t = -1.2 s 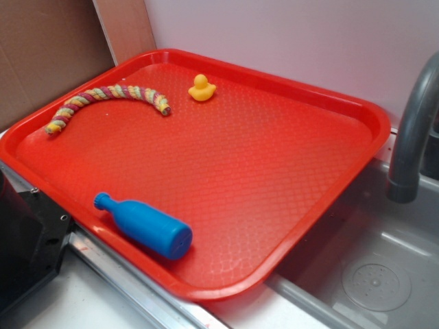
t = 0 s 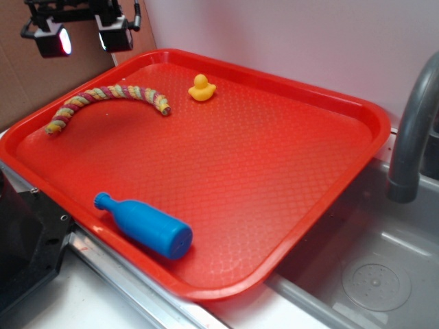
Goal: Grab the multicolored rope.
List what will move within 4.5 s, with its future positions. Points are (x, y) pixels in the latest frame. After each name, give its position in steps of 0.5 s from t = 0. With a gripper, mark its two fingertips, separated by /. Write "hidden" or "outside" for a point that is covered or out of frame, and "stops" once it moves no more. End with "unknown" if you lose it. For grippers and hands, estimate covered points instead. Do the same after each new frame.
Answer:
multicolored rope: (104, 97) (106, 96) (110, 93) (117, 89) (122, 86) (117, 88) (102, 96) (84, 63) (93, 20) (121, 10)
robot's right gripper: (66, 55)/(115, 50) (107, 89)/(145, 73) (129, 98)/(161, 82) (131, 105)/(163, 89) (138, 103)/(160, 93) (139, 108)/(154, 101) (124, 112)/(141, 106) (95, 51)/(116, 45) outside outside

